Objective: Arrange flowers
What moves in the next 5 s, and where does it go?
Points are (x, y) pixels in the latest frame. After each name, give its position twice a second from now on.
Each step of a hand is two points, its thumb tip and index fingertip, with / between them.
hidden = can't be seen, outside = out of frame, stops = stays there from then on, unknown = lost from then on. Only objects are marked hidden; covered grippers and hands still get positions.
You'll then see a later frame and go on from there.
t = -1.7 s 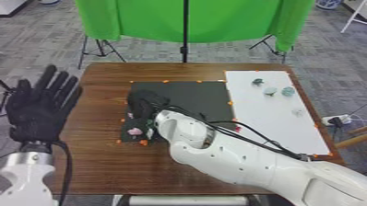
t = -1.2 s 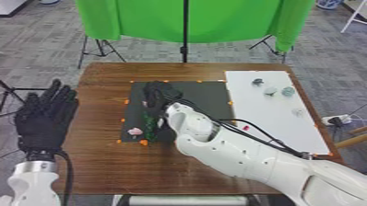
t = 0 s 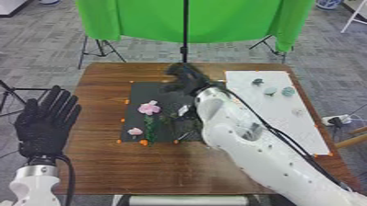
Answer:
white flower: (297, 112) (297, 112) (284, 109) (253, 102) (221, 94) hidden hidden hidden (168, 114) stops
left hand: (32, 101)/(57, 88) (29, 105)/(53, 91) (27, 108)/(51, 94) (28, 110)/(52, 96) (28, 111)/(53, 98) (35, 111)/(58, 98) (39, 111)/(62, 99) (41, 110)/(64, 99) (43, 109)/(65, 98) (41, 109)/(64, 97) (36, 112)/(58, 99)
right hand: (162, 89)/(167, 72) (243, 100)/(248, 91) (280, 105)/(284, 100) (251, 100)/(252, 94) (223, 95)/(220, 89) (179, 107)/(174, 102) (166, 117)/(160, 111) (167, 117)/(162, 110) (167, 116)/(163, 106) (198, 102)/(196, 86) (258, 96)/(261, 85)

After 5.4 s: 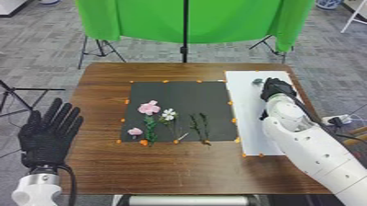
pale blue flower: hidden hidden hidden (192, 114) (183, 126) stops
round teal flower: hidden hidden (288, 92) (288, 92) (288, 92) (288, 92) hidden hidden hidden (225, 100) (207, 116)
left hand: (36, 112)/(58, 100) (36, 112)/(59, 100) (36, 104)/(60, 92) (45, 97)/(68, 85) (52, 94)/(73, 84) (50, 97)/(72, 86) (43, 97)/(65, 85) (44, 99)/(65, 87) (44, 101)/(65, 89) (45, 104)/(65, 92) (52, 103)/(73, 91)
right hand: (263, 98)/(266, 89) (265, 101)/(267, 92) (233, 101)/(231, 94) (192, 116)/(187, 110) (183, 123)/(179, 116) (192, 106)/(196, 92) (258, 84)/(269, 68) (248, 89)/(253, 77) (238, 95)/(238, 86) (228, 101)/(222, 95) (210, 115)/(205, 111)

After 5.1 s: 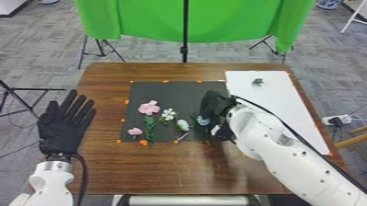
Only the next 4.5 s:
round teal flower: (203, 120) (199, 119) (196, 118) (192, 118) stops
dark blue flower: (257, 82) (257, 82) (257, 82) (257, 82) (253, 91) (244, 102) (228, 116) (218, 124) stops
left hand: (53, 102)/(74, 91) (51, 103)/(72, 91) (49, 103)/(70, 91) (47, 104)/(68, 92) (46, 102)/(68, 90) (45, 101)/(68, 89) (46, 102)/(68, 90) (45, 100)/(67, 88) (44, 96)/(66, 83) (45, 93)/(67, 80)
right hand: (207, 118)/(201, 114) (223, 106)/(219, 99) (239, 94)/(237, 85) (255, 82)/(255, 70) (254, 93)/(249, 86) (246, 103)/(239, 97) (225, 111)/(223, 101) (231, 101)/(230, 87) (264, 91)/(256, 78) (271, 110)/(257, 103)

